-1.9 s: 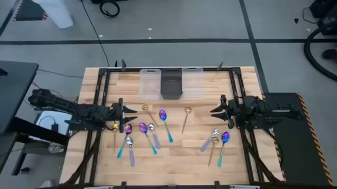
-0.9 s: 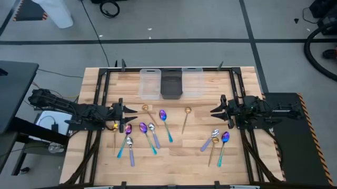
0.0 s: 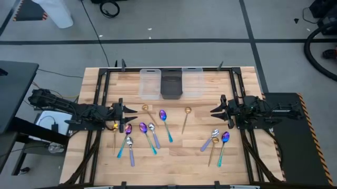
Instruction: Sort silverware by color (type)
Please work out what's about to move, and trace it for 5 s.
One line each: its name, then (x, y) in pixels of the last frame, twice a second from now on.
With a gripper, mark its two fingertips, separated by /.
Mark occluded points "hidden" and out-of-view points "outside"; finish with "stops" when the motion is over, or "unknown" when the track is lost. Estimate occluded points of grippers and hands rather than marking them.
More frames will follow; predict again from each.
robot's left gripper: (137, 112)/(138, 117) (137, 109)/(137, 114) (132, 102)/(131, 106) (124, 93)/(121, 96) (123, 91)/(121, 93) (121, 84)/(119, 85) (126, 86)/(126, 87) (131, 90)/(133, 91) (138, 92)/(140, 93) (140, 86)/(143, 89) (141, 93)/(144, 95)
robot's right gripper: (211, 115)/(210, 112) (211, 115)/(210, 112) (211, 115)/(210, 112) (225, 92)/(224, 89) (243, 83)/(242, 80) (234, 72)/(233, 72) (209, 85)/(209, 85) (202, 99)/(203, 98) (198, 103)/(199, 103) (201, 99)/(202, 98) (202, 101)/(203, 100)

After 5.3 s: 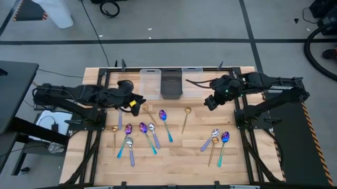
robot's left gripper: (143, 97)/(146, 100) (146, 101)/(149, 104) (145, 100)/(149, 103) (146, 99)/(149, 102) (146, 98)/(149, 101) (145, 93)/(149, 96) (143, 87)/(147, 90) (138, 80)/(142, 83) stops
robot's right gripper: (204, 105)/(206, 104) (204, 108)/(207, 106) (207, 111)/(210, 109) (211, 119)/(214, 118) (219, 130)/(222, 129) (221, 139)/(227, 137) (223, 141)/(229, 141) (220, 148)/(226, 148) (220, 147)/(225, 147) stops

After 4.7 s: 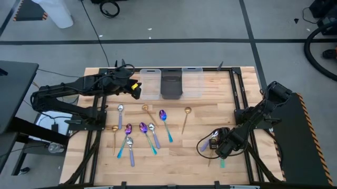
iridescent spoon with teal handle: (222, 148) (223, 146) (224, 141) (215, 129) (206, 118) (199, 106) (193, 92) (190, 79) (195, 75) (195, 77) (194, 79)
robot's right gripper: (221, 146)/(223, 147) (224, 146)/(224, 146) (223, 140)/(224, 140) (216, 130)/(216, 130) (205, 120)/(206, 119) (196, 104)/(196, 104) (190, 89)/(190, 89) (188, 78)/(189, 78) (194, 74)/(194, 74) (193, 77)/(193, 77) (192, 79)/(192, 79)

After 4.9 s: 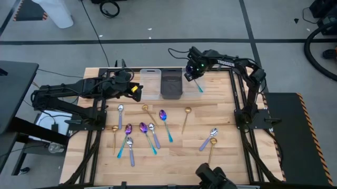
robot's left gripper: (139, 84)/(143, 86) (139, 84)/(143, 86) (139, 84)/(143, 86) (138, 85)/(142, 87) (138, 86)/(142, 89) (139, 93)/(142, 96) (137, 94)/(141, 96) (137, 94)/(141, 96) (135, 96)/(138, 98) (127, 106)/(130, 108) (127, 119)/(131, 121)
robot's right gripper: (193, 79)/(193, 79) (191, 81)/(192, 81) (191, 83)/(192, 83) (190, 81)/(193, 79) (183, 79)/(186, 77) (179, 90)/(182, 87) (179, 95)/(182, 91) (175, 104)/(178, 101) (166, 111)/(169, 108) (173, 111)/(176, 108) (185, 106)/(187, 102)

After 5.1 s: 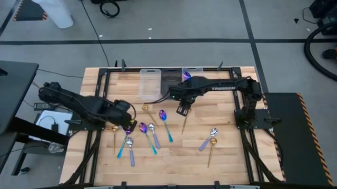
iridescent spoon with teal handle: (148, 137) (148, 137) (148, 137) (148, 137) (148, 137) (147, 138) (146, 139) (147, 138) (152, 123) (163, 95) (171, 76)
robot's left gripper: (127, 121)/(131, 123) (137, 130)/(141, 132) (139, 132)/(143, 132) (144, 136)/(149, 135) (143, 136)/(148, 134) (145, 136)/(150, 135) (145, 137)/(145, 137) (145, 137)/(146, 137) (151, 120)/(151, 120) (166, 93)/(166, 93) (172, 72)/(172, 72)
robot's right gripper: (185, 105)/(187, 101) (183, 94)/(185, 90) (186, 90)/(188, 86) (189, 91)/(190, 87) (189, 94)/(190, 90) (187, 95)/(188, 90) (186, 90)/(187, 86) (186, 86)/(187, 82) (186, 82)/(188, 78) (188, 82)/(191, 79) (183, 79)/(186, 77)

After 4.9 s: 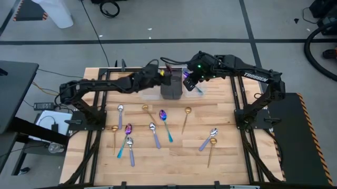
iridescent spoon with teal handle: (171, 77) (173, 70) (174, 68) (174, 68) (175, 69) (183, 73) (191, 77) (193, 78) (194, 79) (193, 80) (193, 82)
robot's left gripper: (171, 75)/(172, 75) (174, 68)/(174, 68) (174, 65)/(174, 65) (173, 64)/(173, 64) (171, 70)/(174, 71) (163, 77)/(167, 80) (162, 81)/(165, 83) (163, 79)/(167, 81) (165, 83)/(168, 84) (146, 96)/(150, 98) (138, 105)/(142, 107)
robot's right gripper: (185, 80)/(188, 77) (175, 78)/(179, 75) (175, 80)/(178, 77) (175, 79)/(176, 79) (177, 80)/(177, 80) (187, 79)/(187, 79) (194, 86)/(194, 86) (198, 86)/(198, 86) (198, 87)/(198, 86) (197, 87)/(199, 86) (193, 82)/(195, 80)

